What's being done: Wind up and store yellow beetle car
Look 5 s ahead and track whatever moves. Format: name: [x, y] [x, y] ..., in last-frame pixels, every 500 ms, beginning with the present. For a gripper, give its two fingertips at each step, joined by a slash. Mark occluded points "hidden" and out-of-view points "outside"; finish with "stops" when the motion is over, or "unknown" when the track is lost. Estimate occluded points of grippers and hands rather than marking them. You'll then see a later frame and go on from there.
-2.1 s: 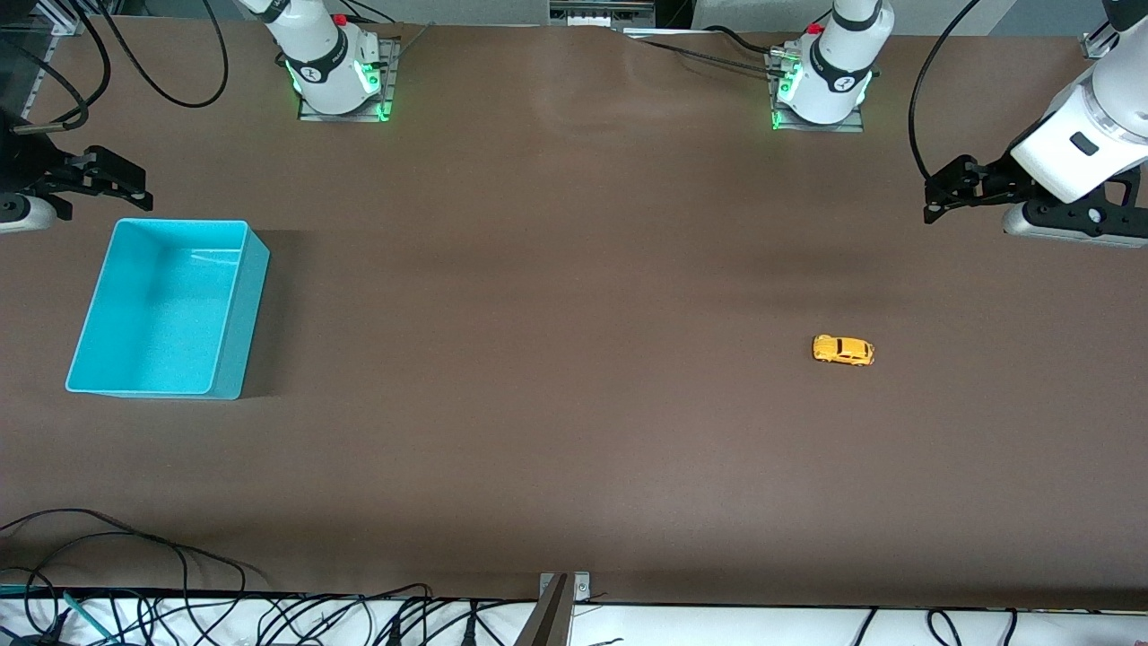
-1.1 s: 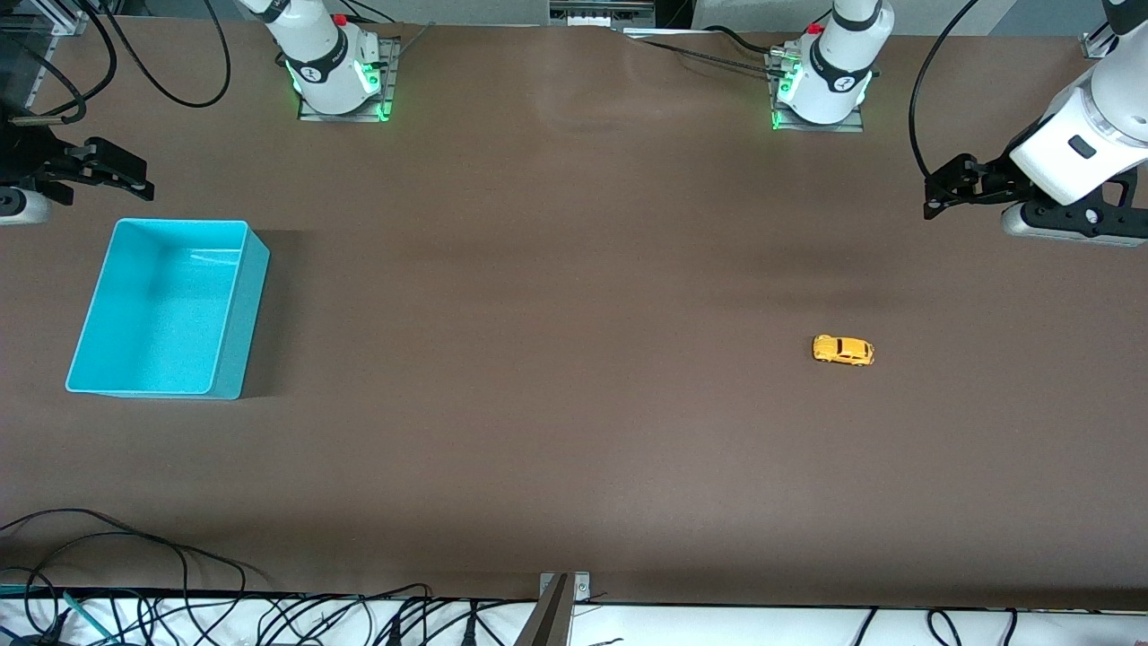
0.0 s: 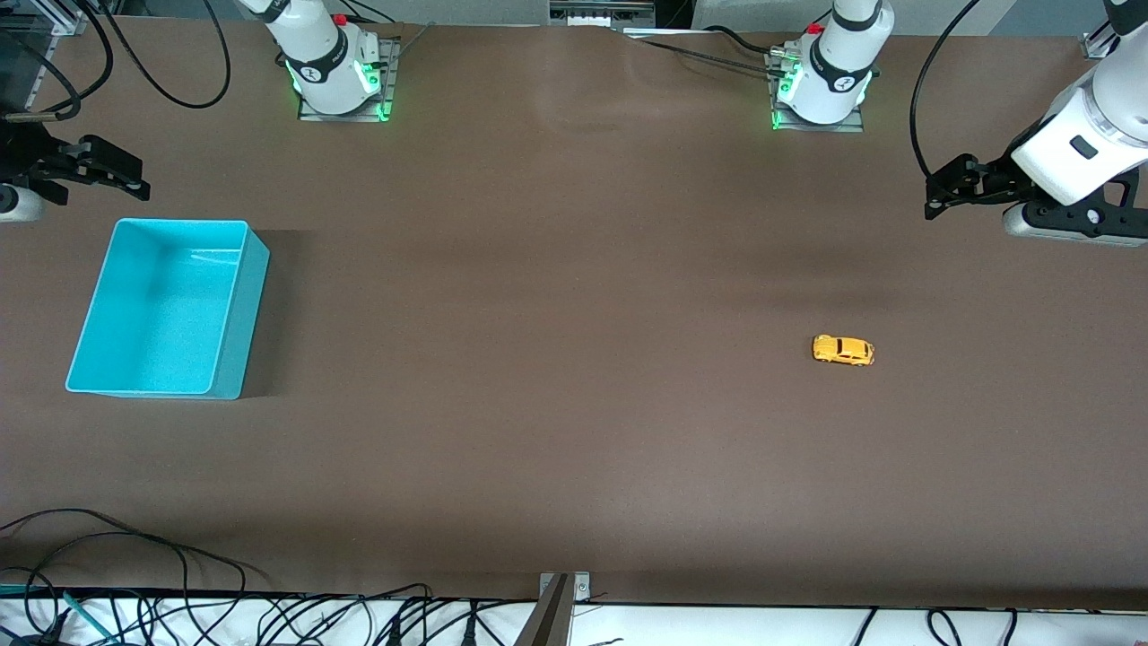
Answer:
robot's left gripper: [931, 212]/[1002, 219] [936, 213]/[1007, 219] [936, 213]/[1007, 219] [936, 213]/[1007, 219] [935, 210]/[1006, 216] [935, 210]/[1005, 216] [937, 210]/[1006, 227] [929, 241]/[983, 278] [908, 302]/[944, 349] [862, 319]/[880, 365] [848, 331]/[857, 373]
robot's right gripper: [69, 197]/[143, 193] [81, 203]/[155, 198] [87, 210]/[161, 204] stops

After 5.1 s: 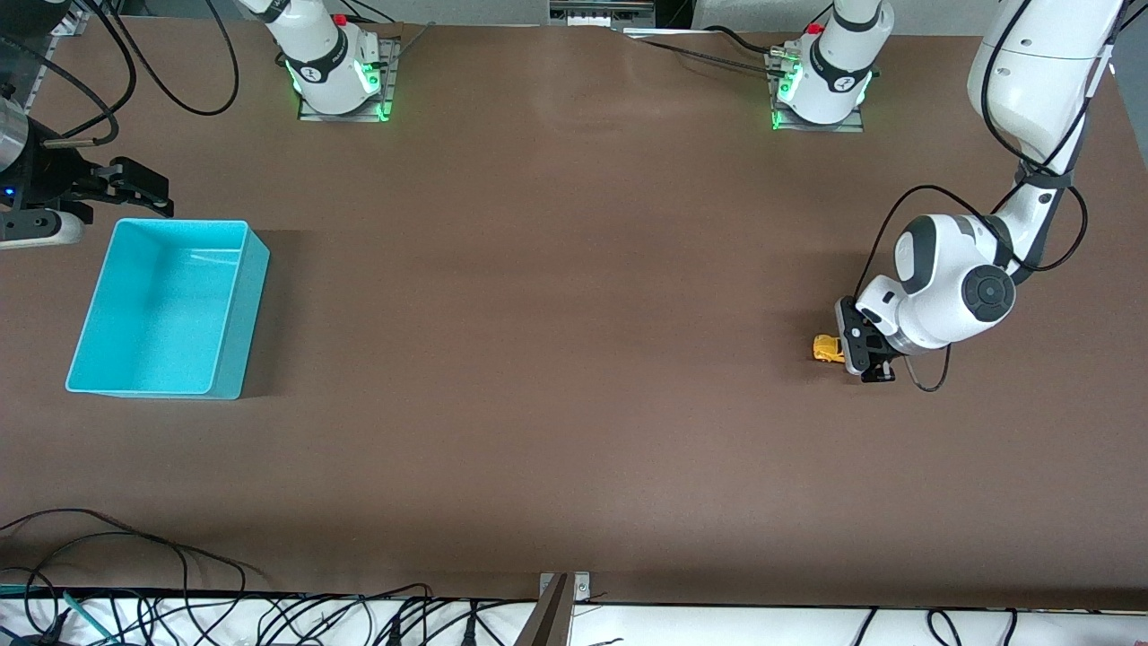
yellow beetle toy car: [843, 350] [845, 355] [845, 354] [878, 357] [912, 359] [935, 360] [911, 359] [788, 354] [564, 342] [362, 331] [290, 328]
robot's left gripper: [848, 335]/[855, 370] [849, 343]/[852, 365] [848, 342]/[852, 363] [883, 345]/[885, 366] [927, 350]/[929, 371] [947, 352]/[952, 373] [948, 346]/[954, 377] [958, 337]/[965, 386] [968, 324]/[981, 378] [956, 308]/[982, 362] [943, 266]/[985, 314]

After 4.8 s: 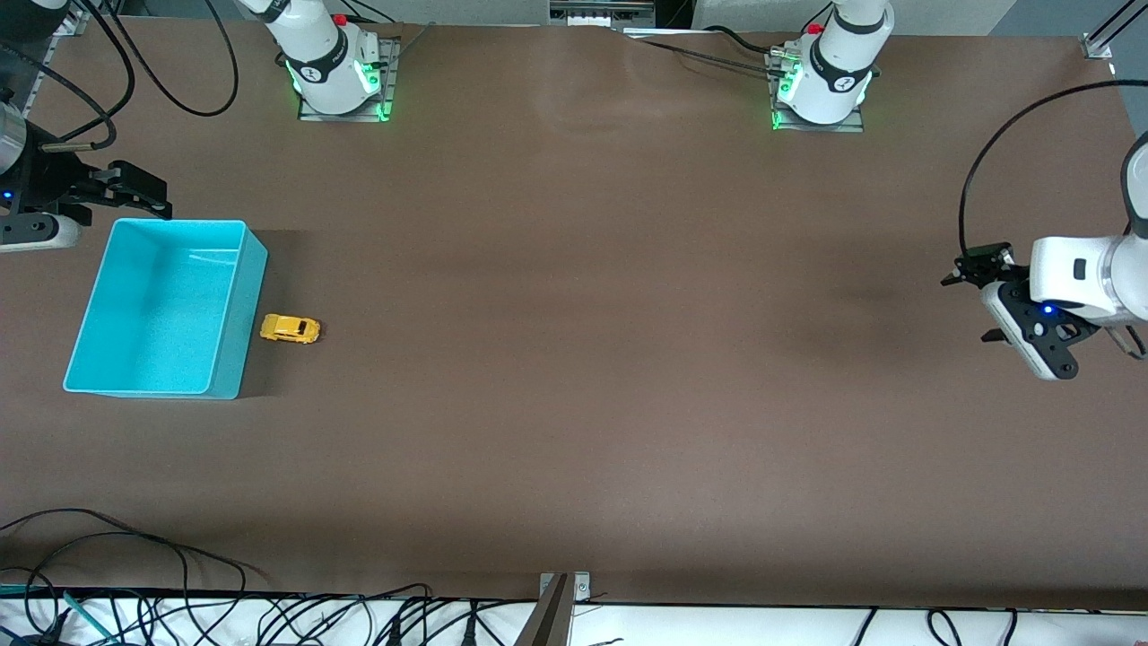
yellow beetle toy car: [291, 328] [289, 328] [289, 328] [289, 328] [289, 328] [289, 328] [289, 328] [289, 328] [289, 328] [301, 317] [272, 291]
robot's left gripper: [949, 283]/[985, 334] [940, 242]/[992, 281] [942, 212]/[1010, 240] [941, 189]/[1014, 203] stops
robot's right gripper: [92, 218]/[165, 212] [95, 225]/[167, 219] [115, 258]/[185, 251] [158, 298]/[220, 279] [214, 325]/[258, 288] [250, 345]/[277, 301] [275, 350]/[295, 308] [274, 347]/[291, 306] [282, 338]/[289, 318] [294, 329]/[298, 308] [265, 304]/[267, 281]

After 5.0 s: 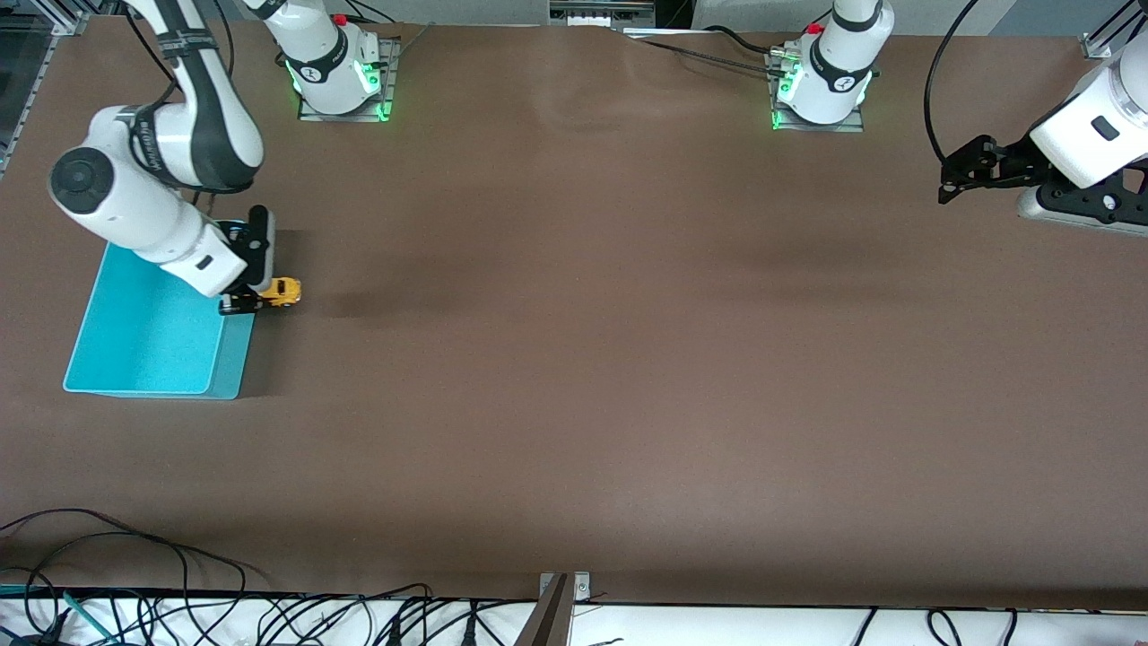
yellow beetle toy car: [271, 291] [230, 282] [189, 274] [169, 272] [169, 277] stops
robot's right gripper: [264, 304]/[266, 281] [209, 296]/[206, 274] [169, 277]/[159, 259] [174, 279]/[164, 263] [168, 284]/[159, 269] [177, 284]/[168, 266] [164, 295]/[148, 261] [150, 290]/[135, 248] [153, 278]/[158, 225] [150, 280]/[189, 229] [165, 260]/[228, 233]

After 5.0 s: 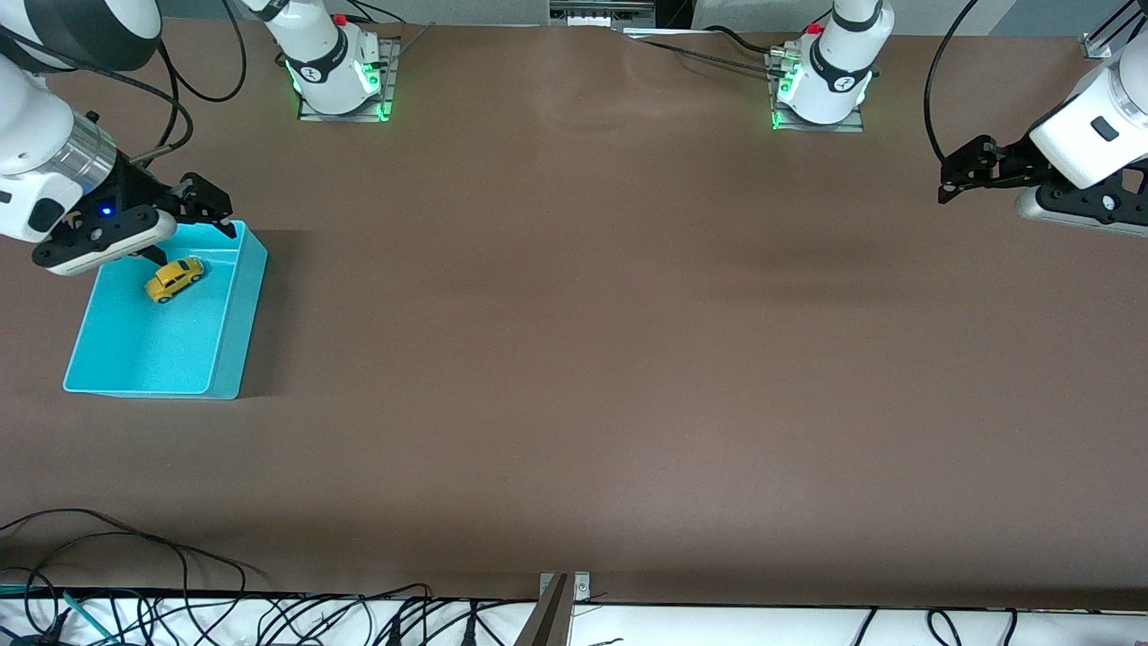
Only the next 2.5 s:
robot's right gripper: [165, 259]/[228, 233] [148, 221]/[217, 212] [124, 221]/[197, 214] [111, 215]/[183, 214] [129, 212]/[199, 212] [136, 197]/[206, 197]

